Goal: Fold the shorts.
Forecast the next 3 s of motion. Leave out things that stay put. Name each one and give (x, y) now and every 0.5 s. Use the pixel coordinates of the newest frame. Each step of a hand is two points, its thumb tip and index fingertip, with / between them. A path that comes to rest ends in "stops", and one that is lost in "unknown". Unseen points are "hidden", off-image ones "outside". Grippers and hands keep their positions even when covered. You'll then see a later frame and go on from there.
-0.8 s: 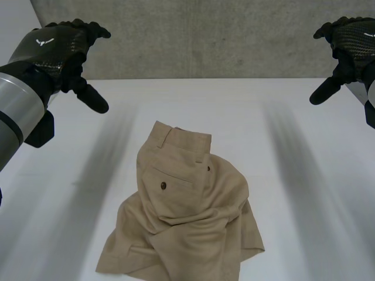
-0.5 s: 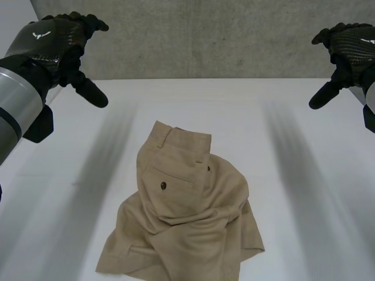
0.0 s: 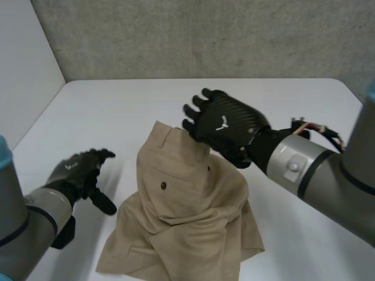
khaki shorts: (182, 214) (192, 213) (203, 213) (213, 212) (208, 189) (202, 166) (196, 143)
left robot hand: (112, 211)/(114, 155) (115, 222)/(118, 168) (117, 234)/(123, 181) (119, 245)/(127, 194) (121, 221)/(127, 184) (123, 198)/(128, 173) (125, 175)/(128, 162)
right robot hand: (223, 160)/(184, 124) (238, 169)/(205, 134) (252, 178)/(225, 145) (267, 186)/(246, 156) (263, 179)/(247, 156) (260, 171)/(247, 155) (256, 164)/(248, 155)

